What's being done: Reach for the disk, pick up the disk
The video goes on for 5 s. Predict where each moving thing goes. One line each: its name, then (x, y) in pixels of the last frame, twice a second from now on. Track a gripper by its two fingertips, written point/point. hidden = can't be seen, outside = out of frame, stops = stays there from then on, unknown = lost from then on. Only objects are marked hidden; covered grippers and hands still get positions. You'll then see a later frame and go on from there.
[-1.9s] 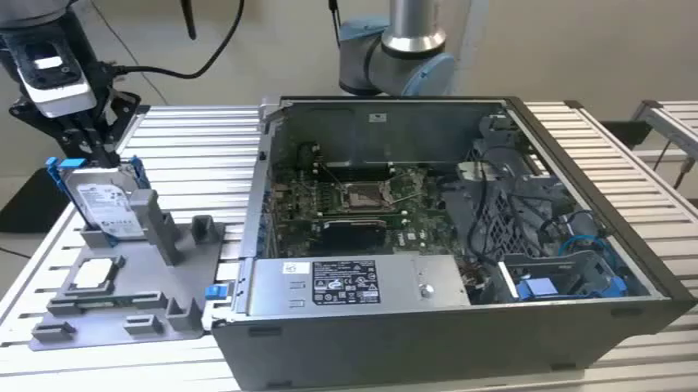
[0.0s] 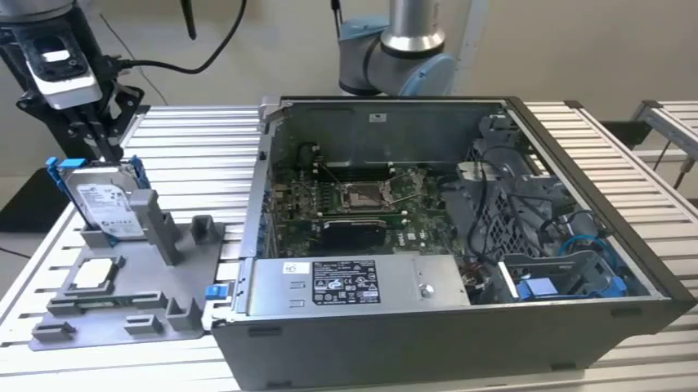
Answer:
gripper: (128, 167)/(127, 167) (122, 161)/(122, 161) (110, 162)/(110, 162) (101, 162)/(101, 162) (100, 162)/(100, 162) (100, 162)/(100, 162) (98, 162)/(98, 162) (91, 162)/(91, 162) (82, 163)/(82, 163) (77, 163)/(77, 163) (76, 163)/(76, 163)

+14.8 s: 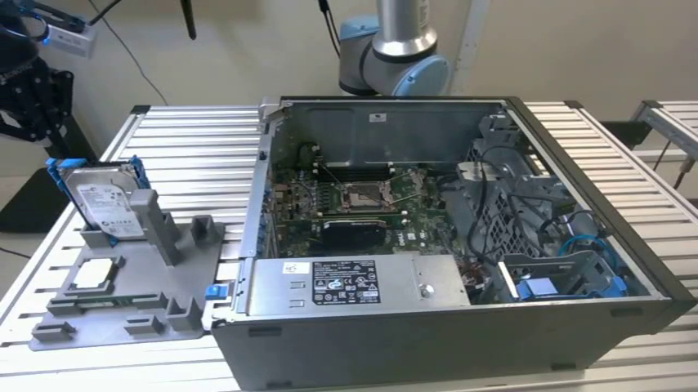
gripper: (73, 167)/(73, 167) (73, 167)/(73, 167) (87, 139)/(47, 183) (87, 139)/(47, 183) (88, 140)/(48, 184) (89, 141)/(51, 185) (88, 139)/(56, 185) (86, 141)/(57, 187) (86, 144)/(60, 190) (89, 149)/(64, 194) (93, 153)/(70, 199)

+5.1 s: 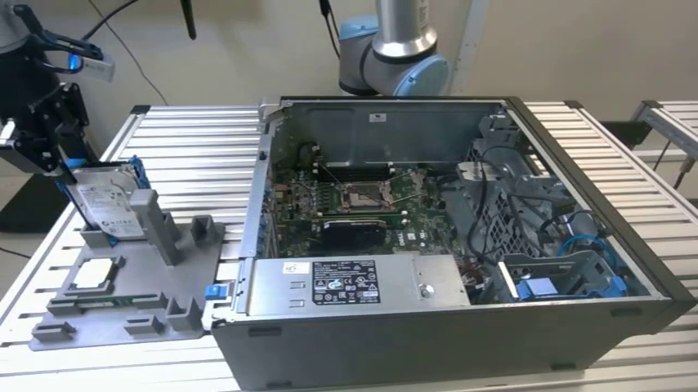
gripper: (93, 154)/(71, 200) (95, 159)/(74, 204) (97, 164)/(78, 209) (100, 168)/(81, 213) (103, 172)/(85, 217) (105, 174)/(88, 219) (105, 174)/(88, 220) (106, 176)/(89, 221) (106, 176)/(89, 221) (102, 199)/(99, 206) (101, 203)/(101, 203)

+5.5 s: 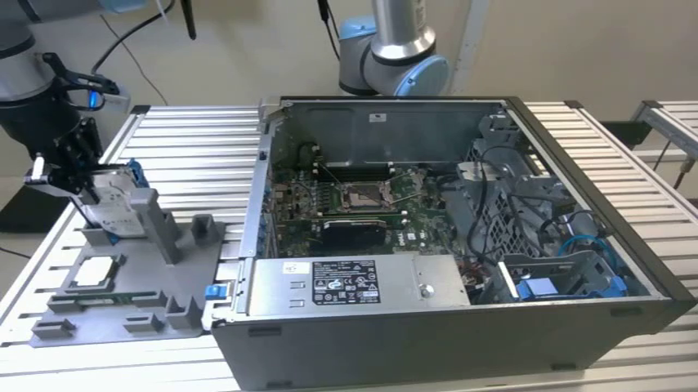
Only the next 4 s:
hard disk in blue caddy: (110, 201) (110, 201) (110, 199) (108, 197) (108, 195) (106, 191) (103, 186) (99, 181) (96, 175)
gripper: (101, 203)/(101, 203) (101, 203)/(101, 203) (100, 200)/(100, 200) (98, 199)/(98, 199) (97, 198)/(97, 198) (94, 194)/(94, 194) (91, 188)/(91, 188) (87, 182)/(87, 182) (84, 176)/(84, 176)

